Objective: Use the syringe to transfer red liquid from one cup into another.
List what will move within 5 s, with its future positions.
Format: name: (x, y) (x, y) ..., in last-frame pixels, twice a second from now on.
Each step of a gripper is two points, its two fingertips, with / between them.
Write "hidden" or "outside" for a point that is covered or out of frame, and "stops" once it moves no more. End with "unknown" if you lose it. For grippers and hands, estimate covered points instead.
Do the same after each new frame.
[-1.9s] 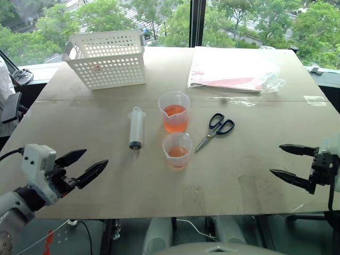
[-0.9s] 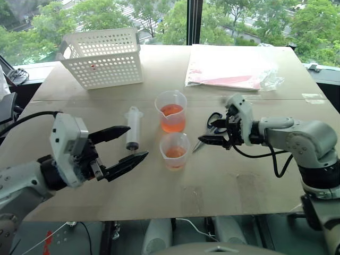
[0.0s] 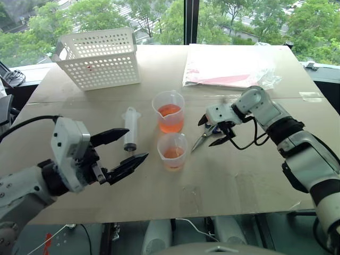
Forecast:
blue-handled scissors: (215, 130) (215, 130) (215, 132) (233, 121) (260, 120) (276, 128) (280, 130) stops
clear plastic syringe: (132, 131) (132, 131) (132, 131) (132, 131) (132, 131) (132, 131) (132, 131) (132, 131) (132, 131) (127, 119) (130, 73)
left gripper: (129, 130)/(149, 154) (132, 141)/(148, 170) (133, 146)/(148, 176) (134, 143)/(151, 172) (136, 134)/(155, 161) (128, 131)/(148, 154) (113, 128)/(134, 144) (113, 124)/(127, 131) (134, 112)/(140, 119) (130, 104)/(135, 111) (133, 60)/(140, 63)
right gripper: (198, 125)/(209, 146) (199, 128)/(210, 146) (202, 133)/(208, 141) (221, 119)/(223, 122) (252, 111)/(254, 114) (252, 112)/(250, 126) (217, 105)/(211, 130) (201, 102)/(198, 133) (220, 100)/(219, 139) (223, 100)/(216, 137) (220, 84)/(209, 115)

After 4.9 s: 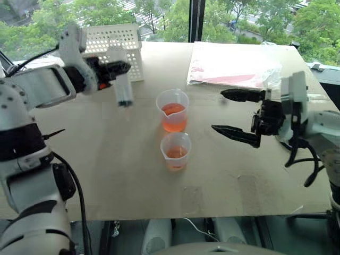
clear plastic syringe: (121, 76) (166, 63) (174, 79) (178, 89) (179, 89) (177, 89) (174, 86) (173, 84) (177, 83) stops
left gripper: (125, 63)/(131, 66) (166, 47)/(177, 52) (174, 66)/(185, 73) (179, 77)/(191, 86) (179, 77)/(191, 86) (177, 77)/(188, 86) (173, 76)/(184, 85) (173, 76)/(184, 85) (176, 76)/(188, 84) stops
right gripper: (220, 93)/(211, 126) (220, 50)/(201, 73) (214, 51)/(195, 70) (205, 53)/(188, 67) (193, 57)/(184, 65) (185, 59)/(182, 63) (179, 55)/(177, 59) (178, 50)/(176, 55) (185, 44)/(175, 59) (205, 62)/(193, 83) (227, 85)/(217, 111)

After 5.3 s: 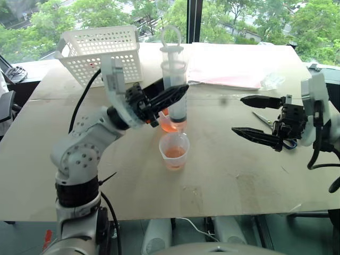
clear plastic syringe: (174, 82) (176, 109) (177, 117) (178, 125) (178, 126) (178, 127) (178, 129) (179, 116) (167, 83) (144, 107) (120, 130)
left gripper: (175, 76)/(189, 85) (175, 103)/(188, 114) (176, 109)/(189, 121) (176, 117)/(189, 128) (177, 118)/(190, 129) (177, 118)/(190, 129) (177, 118)/(190, 129) (177, 105)/(190, 116) (165, 72)/(181, 79) (144, 94)/(155, 99) (124, 117)/(129, 120)
right gripper: (240, 99)/(231, 129) (240, 111)/(238, 145) (239, 108)/(241, 142) (216, 83)/(212, 111) (191, 81)/(184, 99) (183, 89)/(180, 102) (176, 98)/(175, 105) (181, 88)/(180, 104) (191, 82)/(194, 109) (206, 106)/(207, 134) (220, 131)/(221, 158)

